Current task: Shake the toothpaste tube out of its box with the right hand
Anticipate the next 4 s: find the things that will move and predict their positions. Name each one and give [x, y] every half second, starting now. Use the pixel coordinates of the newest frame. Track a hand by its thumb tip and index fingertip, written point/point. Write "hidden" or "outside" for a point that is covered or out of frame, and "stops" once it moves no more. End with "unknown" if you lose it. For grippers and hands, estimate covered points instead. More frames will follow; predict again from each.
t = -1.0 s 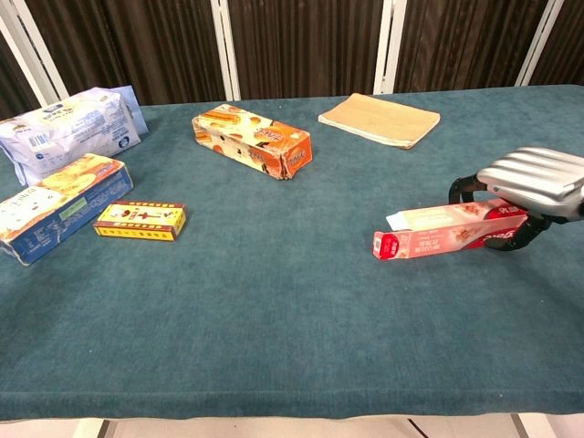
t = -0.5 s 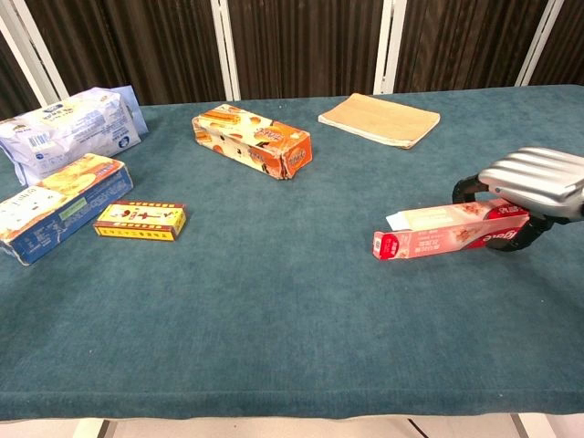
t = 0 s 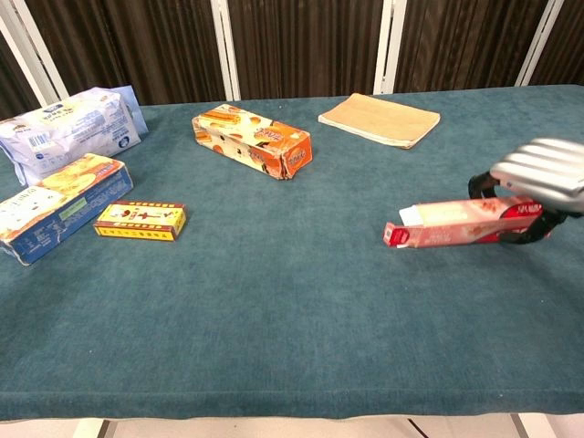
pink Colgate toothpaste box: [474, 223] [479, 175] [492, 136] [493, 106] [495, 89] [502, 90] [491, 202] [484, 258] [485, 260]
pink toothpaste tube with white cap: hidden hidden hidden [451, 170] [420, 198] [357, 211] stops
silver and black robot hand: [500, 236]/[475, 199] [507, 183]/[478, 151] [504, 119]/[467, 106] [502, 93]/[464, 79] [515, 77]/[478, 60] [550, 88]/[517, 51] [518, 217]/[489, 175] [514, 256]/[477, 205] [520, 237]/[477, 169]

